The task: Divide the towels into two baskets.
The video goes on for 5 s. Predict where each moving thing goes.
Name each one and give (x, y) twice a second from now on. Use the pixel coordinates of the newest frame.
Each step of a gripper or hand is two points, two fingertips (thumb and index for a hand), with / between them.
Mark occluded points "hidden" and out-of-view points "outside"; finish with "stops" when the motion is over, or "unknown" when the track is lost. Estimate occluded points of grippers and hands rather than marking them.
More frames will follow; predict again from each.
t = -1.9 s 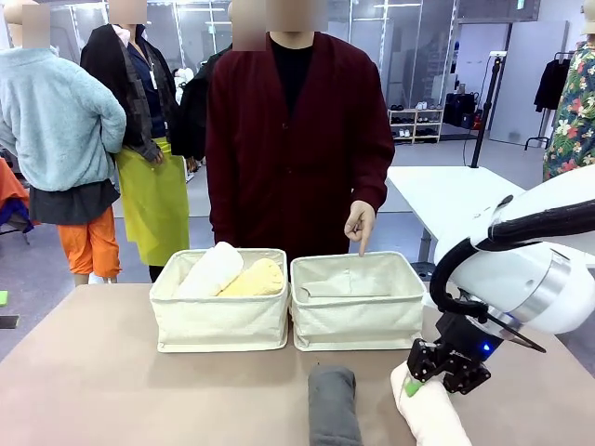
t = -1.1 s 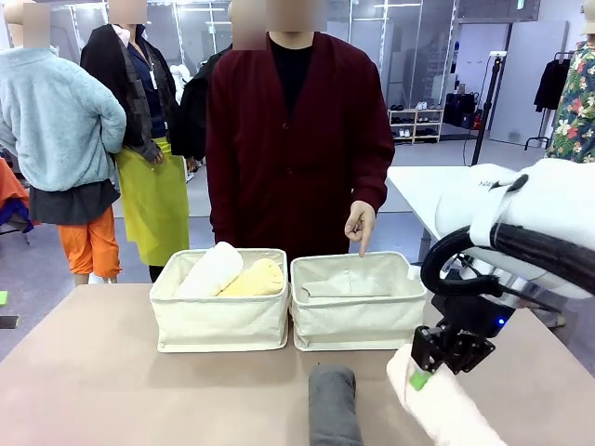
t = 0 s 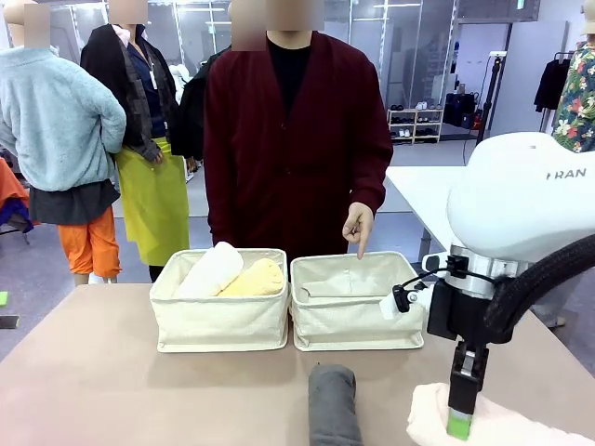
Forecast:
rolled pale pink towel: (499, 431) (479, 337) (442, 312) (406, 288) (369, 263) (360, 277) (350, 291) (345, 299) stops
robot's right gripper: (458, 424)/(453, 437) (438, 335)/(442, 350) (385, 276)/(387, 287) (351, 252)/(353, 261) (345, 249)/(347, 266) (344, 247)/(346, 265) (345, 243)/(347, 265) (345, 243)/(346, 265) (339, 231)/(340, 253) (377, 235)/(375, 253) (472, 289)/(463, 297)

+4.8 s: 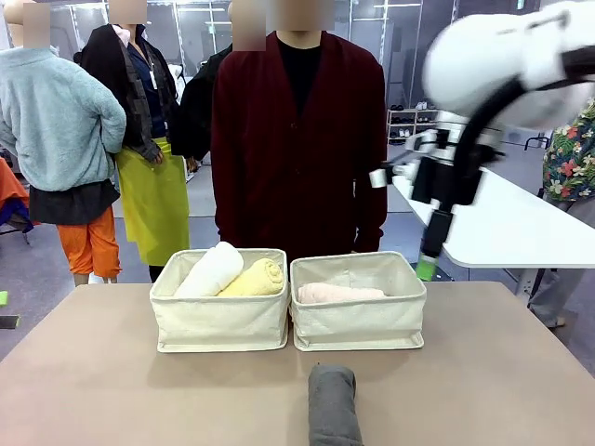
human hand, maroon sleeve on the right: outside outside outside outside (358, 215)/(363, 229) (356, 221)/(369, 242) (354, 230)/(368, 253) (350, 233)/(365, 258) (346, 234)/(363, 260) stops
robot's right gripper: (433, 264)/(426, 278) (535, 314)/(533, 307) outside outside outside outside outside outside (525, 351)/(506, 322) (424, 377)/(389, 352) (379, 399)/(338, 377)

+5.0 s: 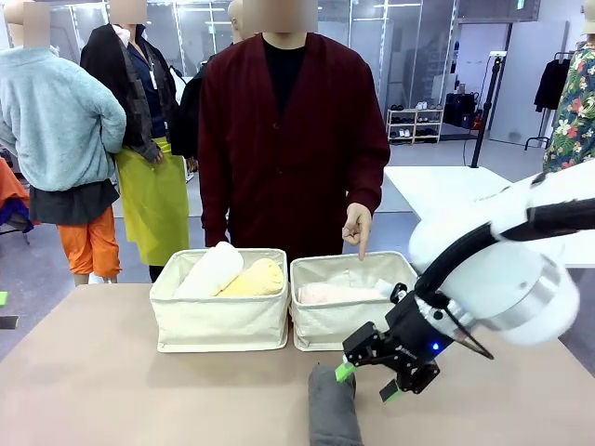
rolled dark gray towel: (334, 413) (331, 413) (327, 414) (327, 414) (337, 413) (397, 384) (424, 368) (426, 367) (382, 283) (373, 276) (374, 290)
human hand, maroon sleeve on the right: (343, 234)/(361, 260) (346, 234)/(363, 261) (347, 235)/(363, 262) (346, 235)/(363, 262) (345, 236)/(361, 262) (343, 236)/(359, 262) (342, 236)/(358, 262) (341, 237)/(357, 263) (341, 238)/(356, 263) (340, 242)/(353, 260) (339, 245)/(348, 256)
robot's right gripper: (379, 399)/(338, 377) (366, 422)/(324, 401) (331, 426)/(323, 422) (332, 425)/(315, 416) (343, 414)/(329, 410) (397, 375)/(384, 382) (413, 355)/(412, 372) (418, 354)/(417, 370) (378, 270)/(380, 283) (368, 244)/(369, 255) (374, 246)/(375, 265)

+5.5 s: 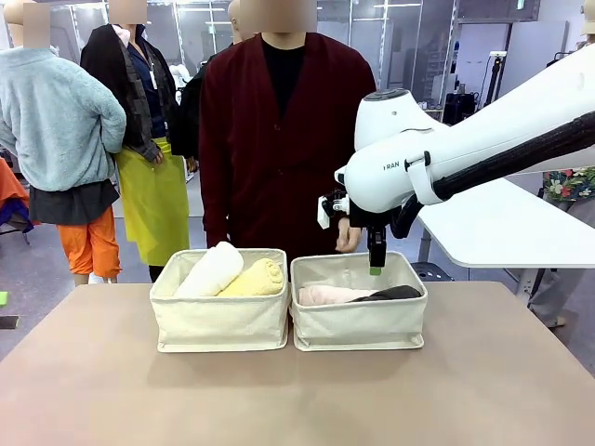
human hand, maroon sleeve on the right: (337, 249)/(344, 253) (351, 268)/(359, 279) outside outside outside outside outside outside outside outside outside
robot's right gripper: (375, 244)/(375, 270) (378, 245)/(378, 272) (376, 245)/(376, 272) (371, 245)/(368, 270) (430, 288)/(424, 311) (529, 306)/(529, 306) outside outside stops

